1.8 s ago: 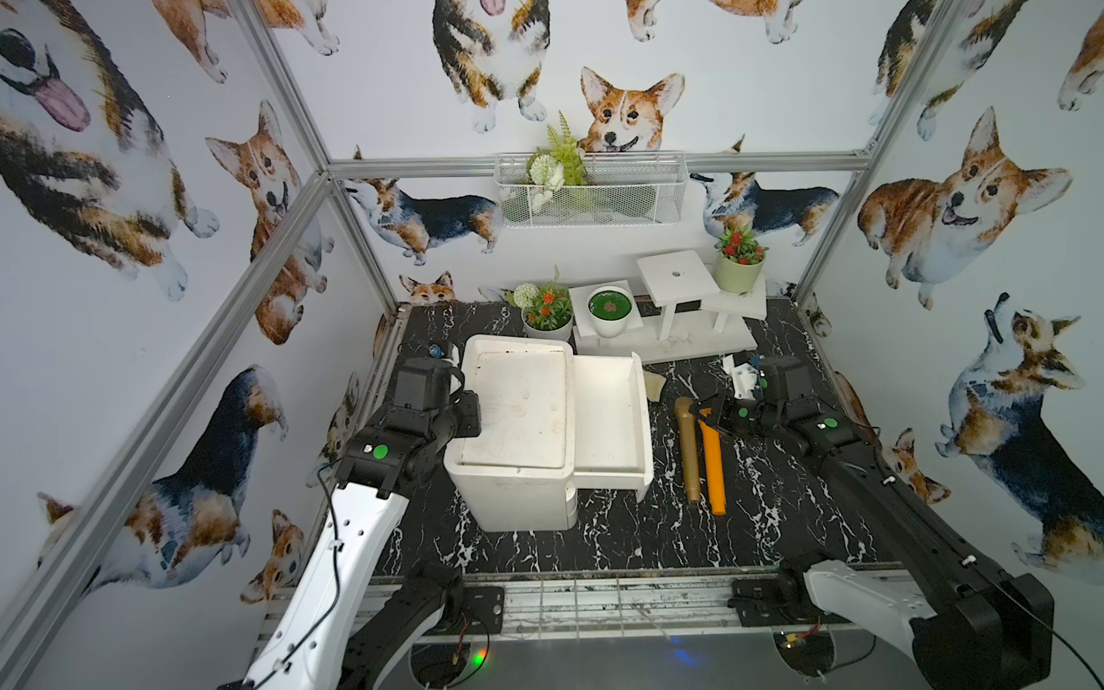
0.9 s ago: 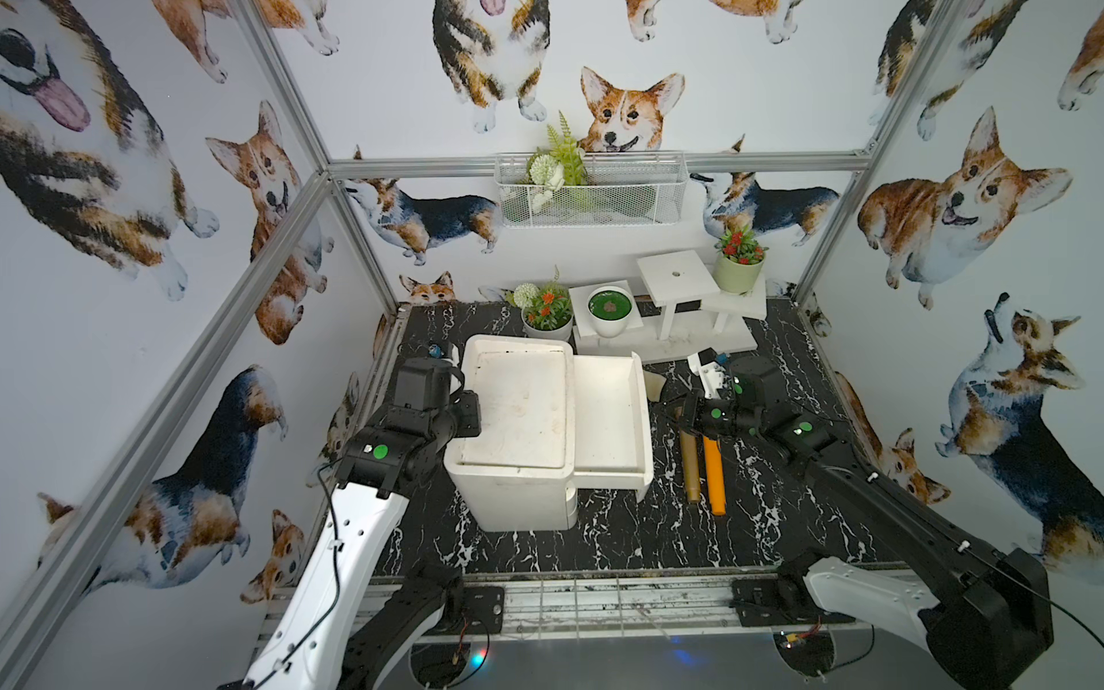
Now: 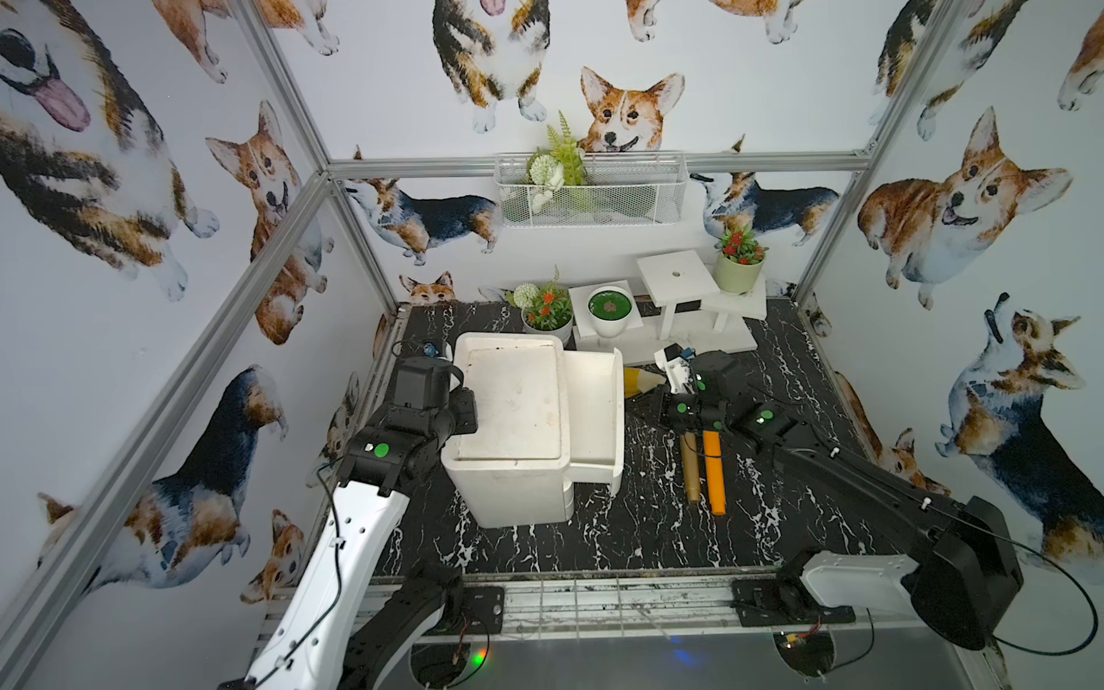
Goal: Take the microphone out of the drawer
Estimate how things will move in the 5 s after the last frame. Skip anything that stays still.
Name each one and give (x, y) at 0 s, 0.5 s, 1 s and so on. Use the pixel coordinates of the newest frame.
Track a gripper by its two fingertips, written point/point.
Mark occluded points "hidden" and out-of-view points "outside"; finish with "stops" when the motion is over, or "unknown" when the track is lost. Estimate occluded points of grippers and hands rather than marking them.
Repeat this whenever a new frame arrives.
white top drawer: (578, 416) (580, 416) (577, 420) (553, 422) hidden hidden hidden hidden hidden hidden hidden
white middle drawer: hidden hidden hidden hidden hidden hidden hidden hidden hidden (542, 440) (584, 441)
right gripper: (626, 402)/(626, 409) (628, 400)/(628, 407) (625, 399)/(625, 406) (602, 400)/(602, 407) (589, 396)/(589, 403) (631, 403)/(629, 410) (648, 423)/(646, 432) (592, 421)/(590, 433) (585, 421)/(585, 433) (589, 424)/(589, 431) (630, 426)/(630, 433)

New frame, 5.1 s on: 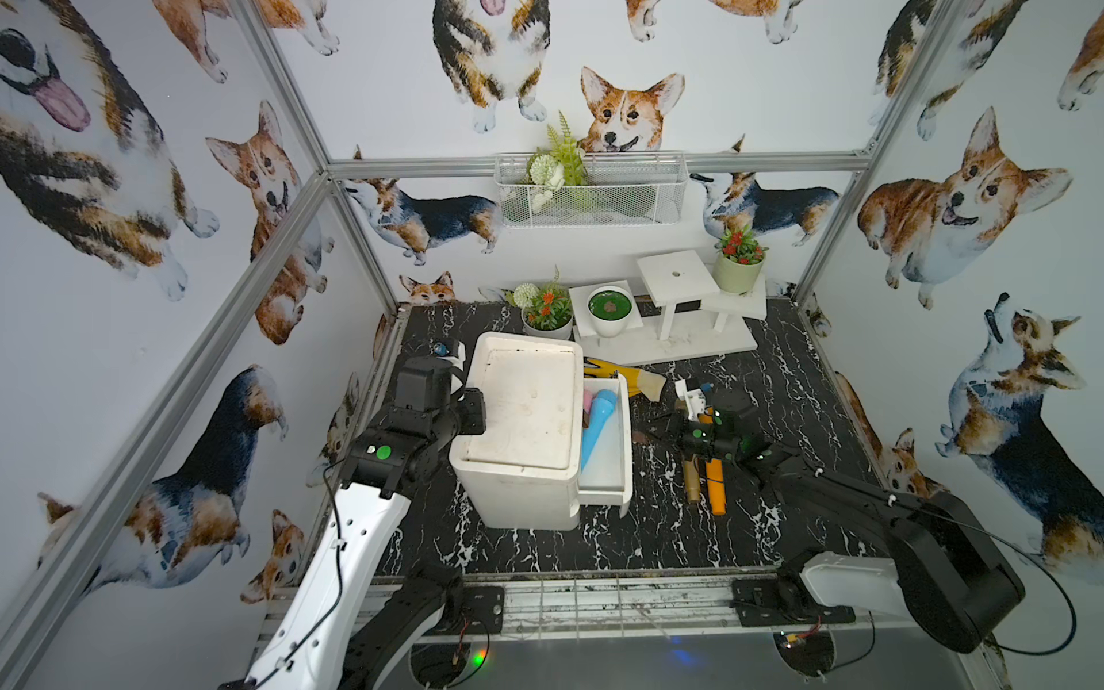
white middle drawer: (590, 442) (614, 447) stops
blue microphone: (590, 438) (616, 443) (615, 442) (614, 441) (614, 440) (614, 440) (613, 440) (613, 439) (616, 434) (619, 426) (650, 412)
pink microphone: (571, 436) (593, 442) stops
right gripper: (637, 426)/(637, 433) (669, 435)/(669, 443) (655, 427)/(655, 438) (640, 419)/(640, 434) (611, 426)/(618, 442) (606, 431)/(621, 442) (605, 434)/(620, 442) (606, 434)/(620, 440) (608, 431)/(623, 436) (611, 426)/(626, 431) (641, 417)/(657, 422)

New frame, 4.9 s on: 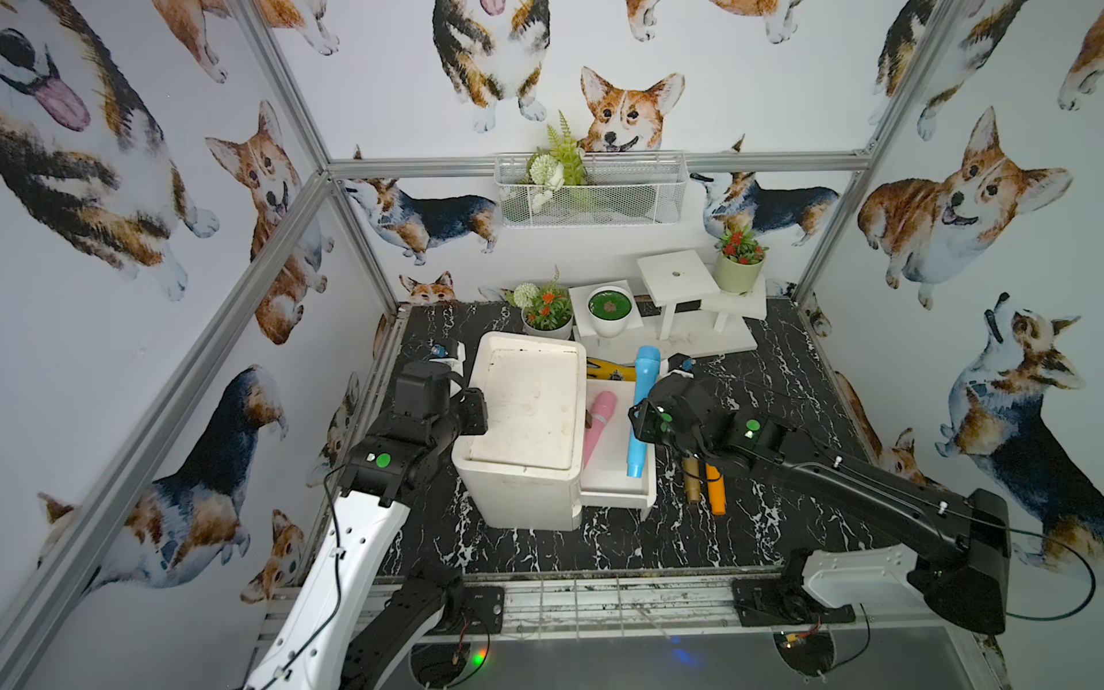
blue microphone: (642, 411) (701, 420) (761, 430) (749, 451) (739, 458) stops
right gripper: (633, 416)/(649, 421) (693, 425)/(708, 430) (752, 435)/(768, 440) (742, 448)/(758, 451) (730, 451)/(746, 454) (726, 453)/(743, 455) (722, 452)/(742, 455) (713, 443)/(730, 450) (701, 429)/(711, 441) (672, 417)/(678, 434) (612, 417)/(619, 433)

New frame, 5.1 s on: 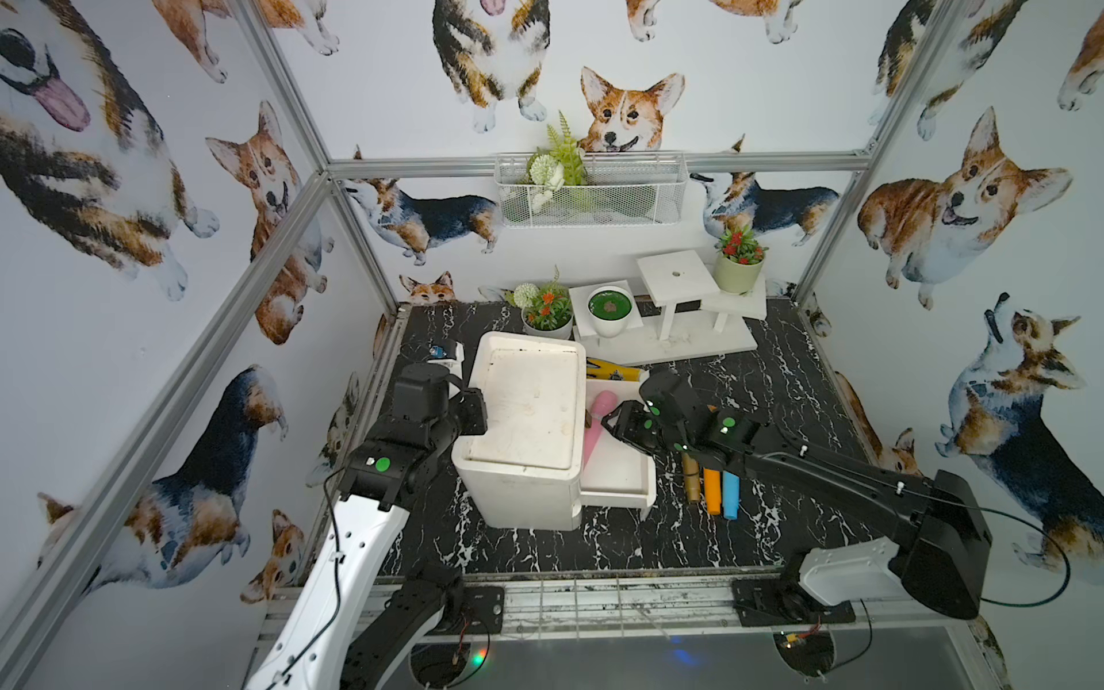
pink microphone: (590, 440) (590, 440) (590, 437) (588, 435) (588, 431) (604, 422) (662, 421) (727, 440) (771, 461) (770, 477) (763, 479)
right gripper: (604, 417)/(611, 433) (588, 424)/(600, 436) (585, 426)/(599, 433) (583, 424)/(597, 430) (583, 419)/(597, 425) (598, 408)/(613, 411) (655, 409)/(670, 414) (720, 427)/(736, 432) (764, 444)/(780, 449) (763, 459)/(779, 462) (756, 459)/(772, 462)

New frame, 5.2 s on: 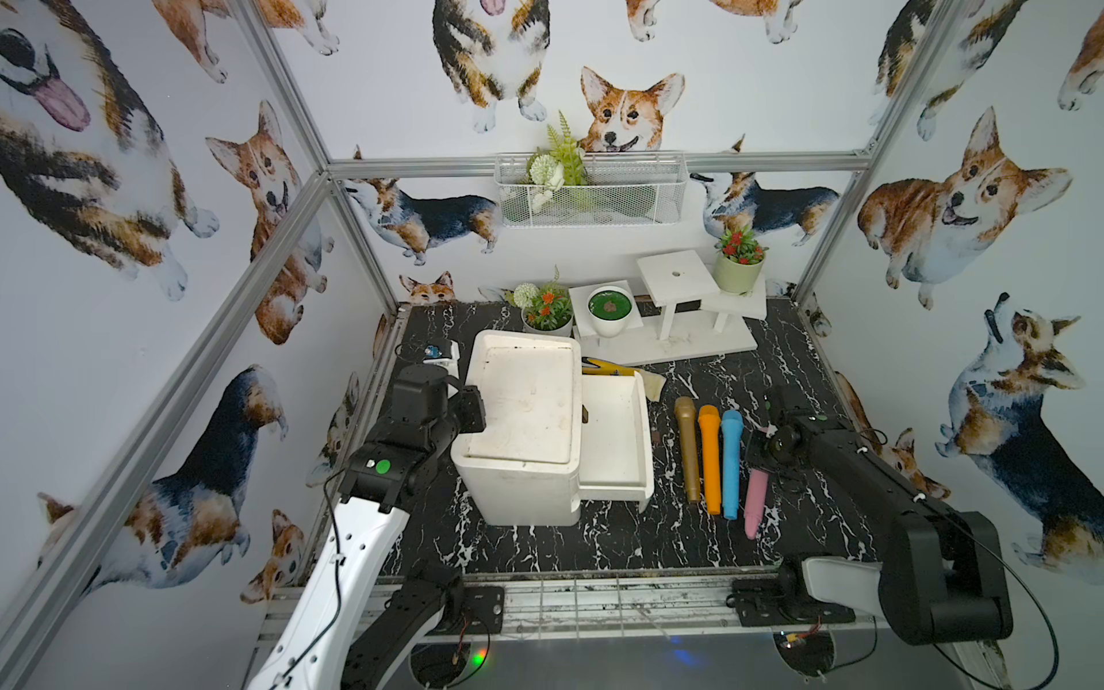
white middle drawer: (611, 438) (611, 438) (611, 438) (611, 438) (611, 438) (611, 438) (610, 438) (609, 438) (586, 437) (566, 438) hidden
pink microphone: (759, 480) (745, 474) (739, 471) (739, 471) (749, 470) (762, 474) stops
right gripper: (752, 459)/(769, 462) (740, 450)/(757, 454) (733, 447)/(750, 450) (733, 437)/(750, 441) (735, 427)/(749, 433) (700, 423)/(705, 431) (676, 420)/(678, 428) (654, 416)/(656, 424) (631, 415)/(632, 423) (600, 415)/(600, 424) (591, 418)/(591, 427)

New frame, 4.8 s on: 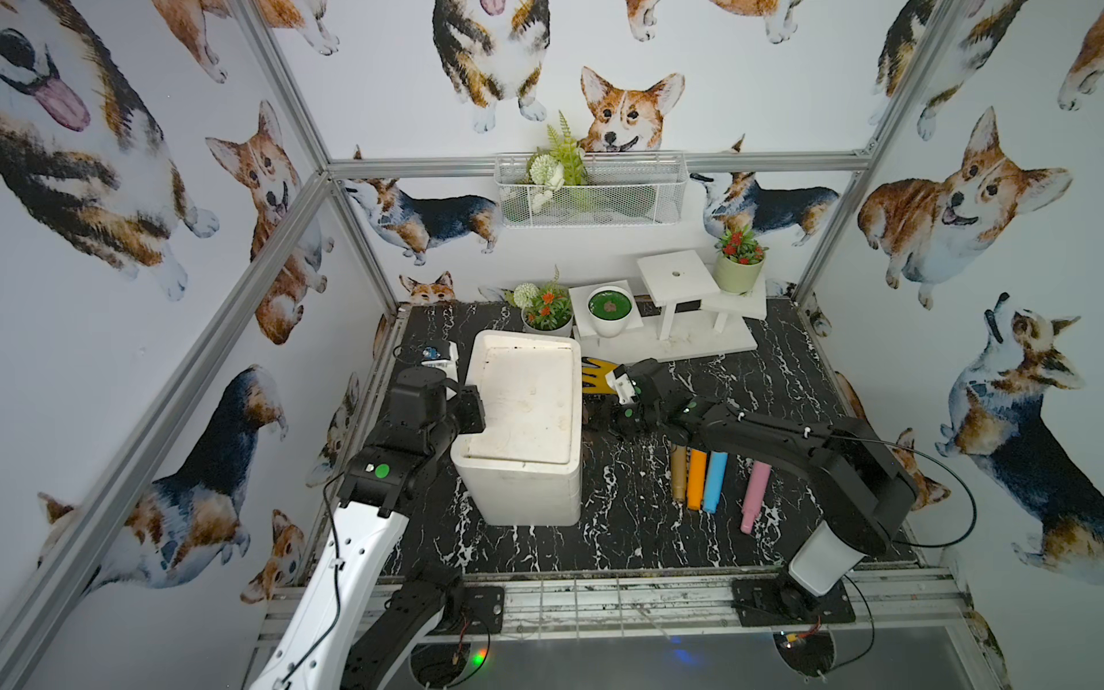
white bottom drawer: hidden hidden hidden hidden hidden hidden hidden (569, 454) (598, 457) (612, 461) (612, 462)
right gripper: (583, 414)/(583, 423) (602, 424)/(602, 433) (607, 436)/(607, 445) (589, 434)/(589, 444) (579, 432)/(579, 441) (579, 431)/(579, 437) (588, 436)/(588, 443) (612, 440)/(612, 447) (641, 444)/(641, 451) (656, 445)/(656, 453) (656, 435)/(657, 447)

